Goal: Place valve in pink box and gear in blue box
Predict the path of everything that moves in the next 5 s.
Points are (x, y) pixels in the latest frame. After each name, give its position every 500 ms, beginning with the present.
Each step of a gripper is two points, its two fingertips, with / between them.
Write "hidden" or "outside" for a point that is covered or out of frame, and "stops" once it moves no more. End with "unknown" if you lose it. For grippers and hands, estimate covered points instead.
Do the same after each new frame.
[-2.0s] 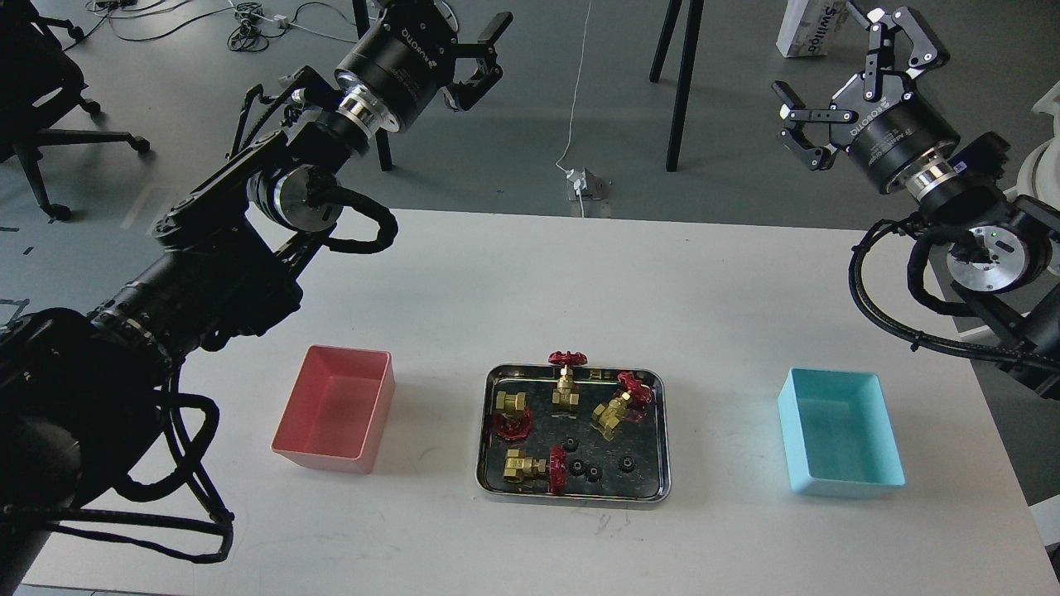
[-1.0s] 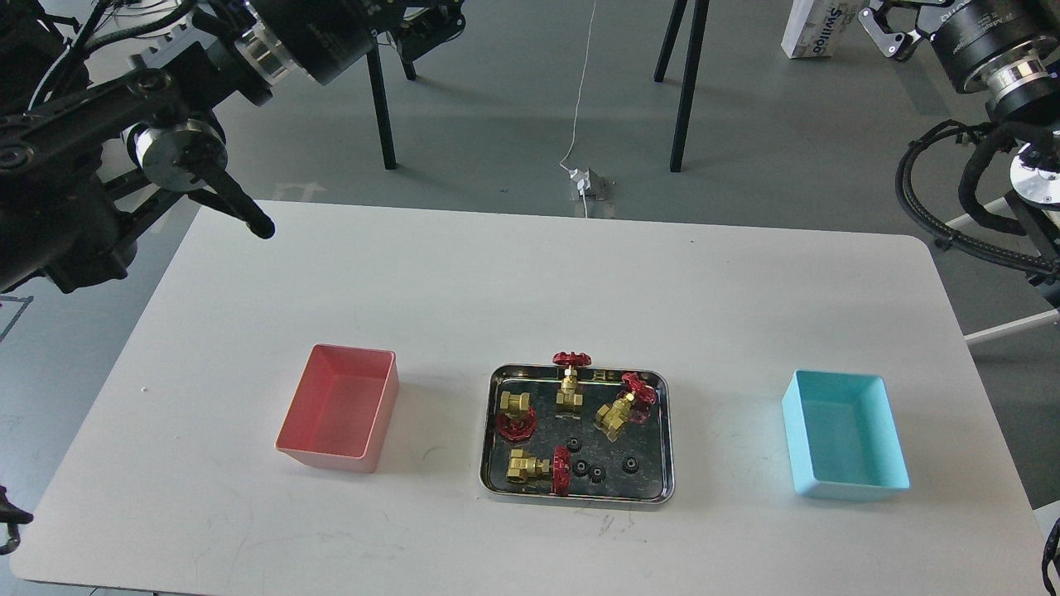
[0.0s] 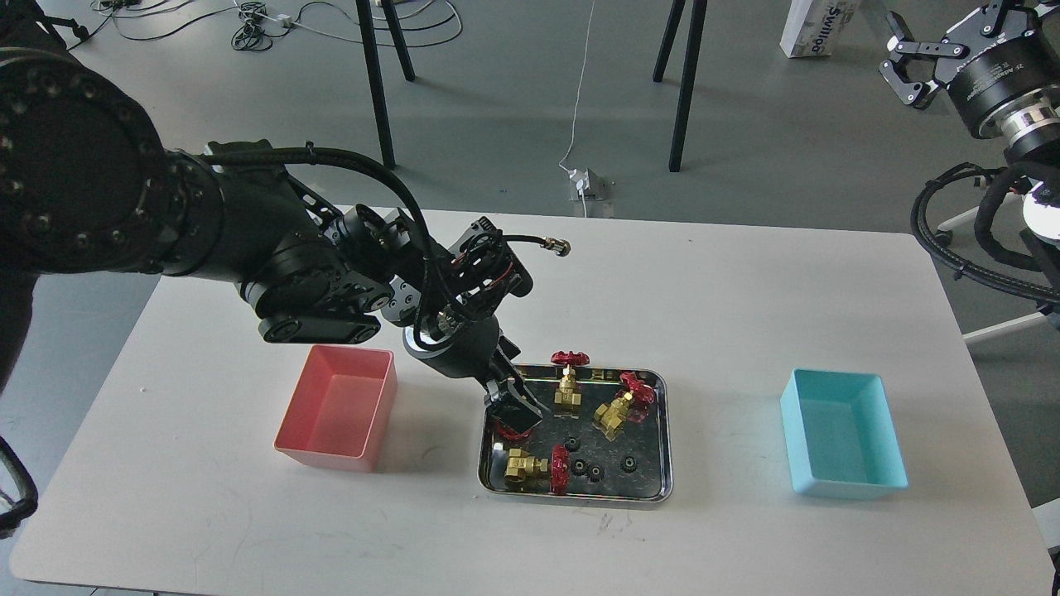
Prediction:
brass valve with red handwheel: (515, 416) (515, 416) (515, 416) (517, 417) (518, 417) (522, 415) (525, 368) (427, 274) (308, 333) (334, 371) (352, 382)
robot's left gripper: (527, 415)/(497, 359) (521, 411)/(489, 360) (515, 419)/(485, 375) (507, 422)/(483, 386) (502, 428)/(487, 408) (501, 418)/(497, 412) (515, 402)/(512, 397) (403, 274)/(400, 271) (272, 350)/(268, 348) (312, 388)/(308, 386) (327, 395)/(323, 393)
robot's right gripper: outside/(894, 12) outside outside outside outside/(895, 6) outside/(894, 16) outside/(895, 19) outside outside outside outside

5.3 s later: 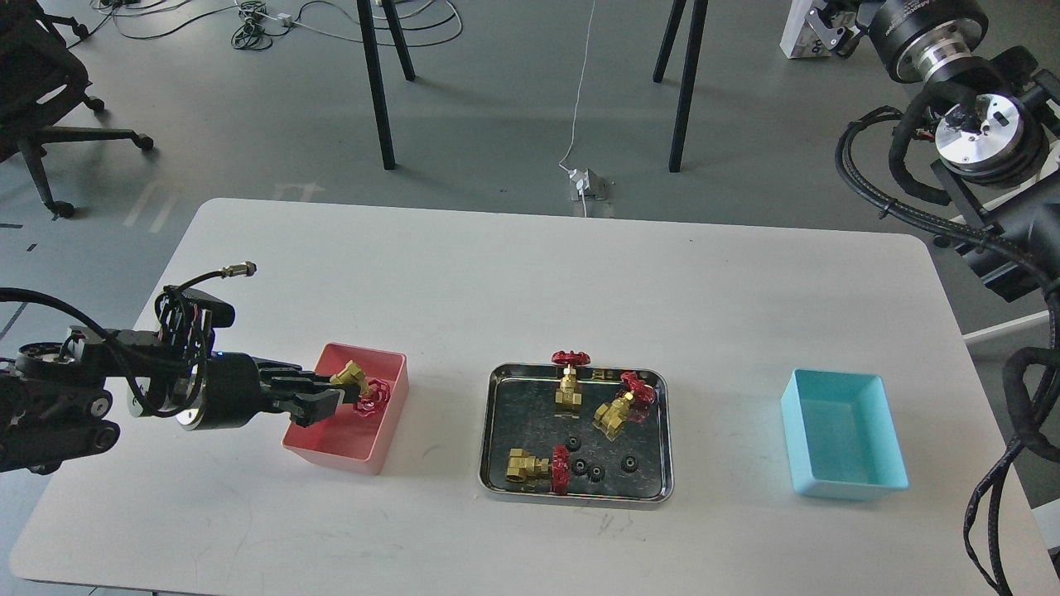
brass valve with red handwheel: (361, 387) (361, 391) (352, 404) (354, 409) stops
robot's left gripper: (339, 403)/(335, 401) (354, 399)/(329, 384) (329, 349)/(292, 335) (322, 27)/(347, 102) outside/(416, 21) outside/(434, 44) outside/(450, 53) outside/(445, 70) outside/(450, 75) (382, 8)/(447, 87) (392, 13)/(456, 91)
robot's right gripper: outside outside outside (683, 46)/(696, 112) (548, 350)/(600, 331) (604, 450)/(632, 411) (615, 465)/(635, 432) (612, 469)/(629, 442) (612, 474)/(630, 447) (620, 470)/(632, 453) (617, 458)/(623, 449)

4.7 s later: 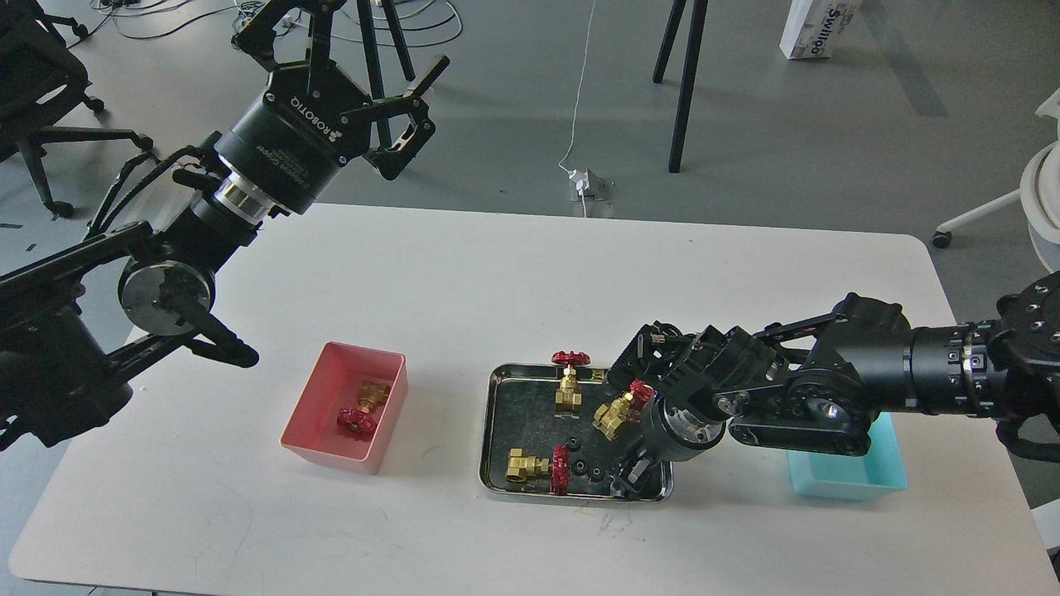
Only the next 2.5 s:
small black gear: hidden hidden hidden (831, 447) (827, 466) (825, 473)
robot's left gripper: (382, 9)/(448, 88) (395, 17)/(459, 94) (399, 27)/(462, 103) (413, 51)/(473, 125) (393, 30)/(453, 105) unknown
robot's right gripper: (625, 469)/(632, 460) (609, 418)/(615, 410) (826, 324)/(836, 325) (819, 436)/(845, 442) (817, 276)/(851, 321) unknown

